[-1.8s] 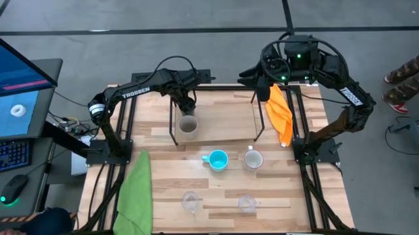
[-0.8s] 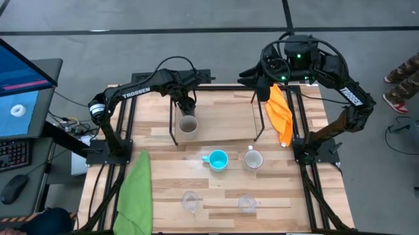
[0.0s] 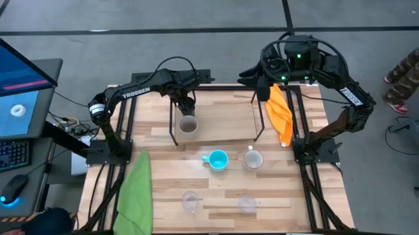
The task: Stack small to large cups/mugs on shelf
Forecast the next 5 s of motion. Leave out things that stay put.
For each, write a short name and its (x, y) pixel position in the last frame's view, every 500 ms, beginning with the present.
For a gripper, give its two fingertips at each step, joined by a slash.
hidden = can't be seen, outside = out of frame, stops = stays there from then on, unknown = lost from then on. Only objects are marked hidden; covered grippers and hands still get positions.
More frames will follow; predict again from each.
white patterned mug: (253, 159) (253, 159) (253, 159) (253, 159) (253, 159) (253, 159) (253, 159) (252, 159) (252, 159) (249, 162) (234, 177)
robot's left gripper: (179, 98)/(184, 104) (177, 95)/(183, 101) (181, 94)/(187, 99) (175, 104)/(175, 112) (176, 147)/(175, 158) (193, 173)/(194, 184) (191, 193)/(191, 206) (187, 199)/(186, 212) (187, 198)/(186, 212) (189, 195)/(188, 209) (200, 180)/(199, 195)
robot's right gripper: (237, 81)/(239, 75) (237, 81)/(239, 75) (239, 80)/(241, 74) (275, 91)/(276, 85) (283, 123)/(285, 117) (278, 149)/(282, 144) (264, 155)/(270, 151) (257, 157)/(263, 154) (258, 158)/(259, 157) (256, 156)/(256, 155) (238, 166)/(238, 165)

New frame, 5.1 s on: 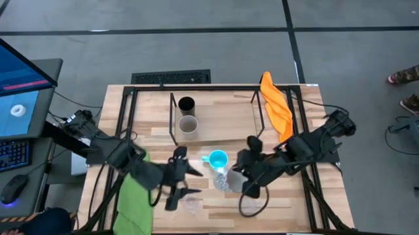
white patterned mug: (229, 180) (217, 185) (215, 183) (215, 180) (217, 175) (219, 164) (220, 128) (220, 104) (223, 111) (220, 115) (217, 117)
robot's left gripper: (204, 176)/(202, 190) (209, 169)/(207, 182) (209, 172)/(208, 176) (209, 172)/(208, 175) (210, 170)/(209, 173) (211, 164)/(211, 167) (205, 123)/(207, 125) (212, 102)/(214, 104) (215, 111)/(217, 113) (211, 119)/(213, 120) (210, 118)/(212, 120)
robot's right gripper: (233, 169)/(233, 168) (220, 172)/(220, 171) (217, 170)/(218, 168) (217, 170)/(217, 166) (219, 168)/(219, 164) (230, 157)/(230, 153) (248, 131)/(248, 127) (248, 127)/(249, 123) (245, 127)/(246, 123) (239, 105)/(243, 97) (221, 112)/(224, 104)

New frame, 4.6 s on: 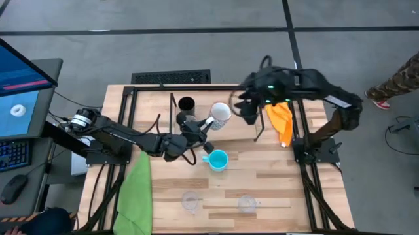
robot's right gripper: (234, 106)/(238, 98) (221, 110)/(224, 103) (218, 112)/(220, 106) (219, 112)/(219, 112) (219, 112)/(219, 112) (218, 111)/(218, 111) (216, 110)/(216, 110) (225, 99)/(227, 92) (218, 108)/(219, 100) (218, 104)/(218, 103) (219, 101)/(219, 101)

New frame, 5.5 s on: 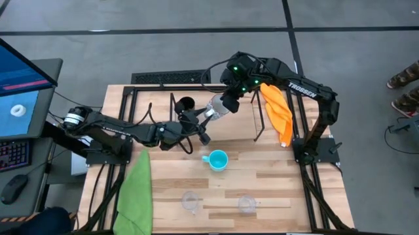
white patterned mug: (218, 107) (224, 100) (219, 103) (214, 104) (212, 105) stops
robot's left gripper: (208, 107)/(213, 113) (206, 108)/(213, 117) (186, 104)/(193, 114) (172, 103)/(178, 113) (171, 104)/(178, 114) (171, 104)/(178, 114) (172, 104)/(178, 114) (172, 104)/(178, 114) (172, 111)/(177, 122) (173, 136)/(174, 148) (182, 165)/(185, 177)
robot's right gripper: (221, 100)/(221, 99) (230, 92)/(231, 91) (230, 89)/(230, 88) (219, 98)/(220, 97) (217, 101)/(218, 101) (217, 102)/(219, 100) (215, 106)/(220, 103) (215, 101)/(221, 97) (236, 103)/(241, 98) (240, 149)/(245, 141) (232, 171)/(238, 163)

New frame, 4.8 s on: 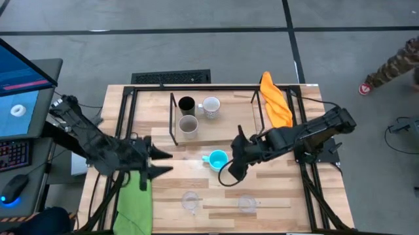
turquoise mug: (217, 161) (217, 161) (217, 161) (217, 161) (218, 161) (220, 163) (221, 165) (218, 169) (209, 170) (186, 184) (148, 221)
robot's left gripper: (174, 157)/(174, 168) (199, 168)/(201, 179) (205, 157)/(205, 168) (207, 153)/(207, 163) (208, 156)/(208, 165) (207, 158)/(207, 160) (208, 162)/(208, 164) (209, 165)/(209, 167) (190, 171)/(190, 174) (186, 166)/(187, 169) (155, 209)/(152, 214)
robot's right gripper: (233, 164)/(239, 157) (235, 180)/(240, 173) (241, 194)/(245, 187) (241, 195)/(245, 187) (242, 199)/(246, 190) (243, 201)/(246, 192) (244, 201)/(248, 192) (252, 192)/(255, 184) (256, 182)/(259, 174) (254, 179)/(257, 172) (250, 174)/(253, 167)

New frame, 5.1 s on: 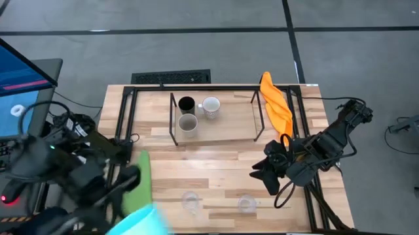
turquoise mug: (140, 228) (172, 190) (190, 167) (205, 148) (213, 136) (215, 131) (213, 130) (213, 128) stops
robot's left gripper: (133, 229)/(128, 234) (152, 203)/(149, 208) (181, 157)/(182, 160) (199, 153)/(200, 155) (204, 142)/(206, 144) (206, 137)/(208, 139) (204, 136)/(206, 138) (201, 137)/(203, 139) (200, 137)/(204, 141) (200, 149)/(204, 154) (179, 185)/(181, 192)

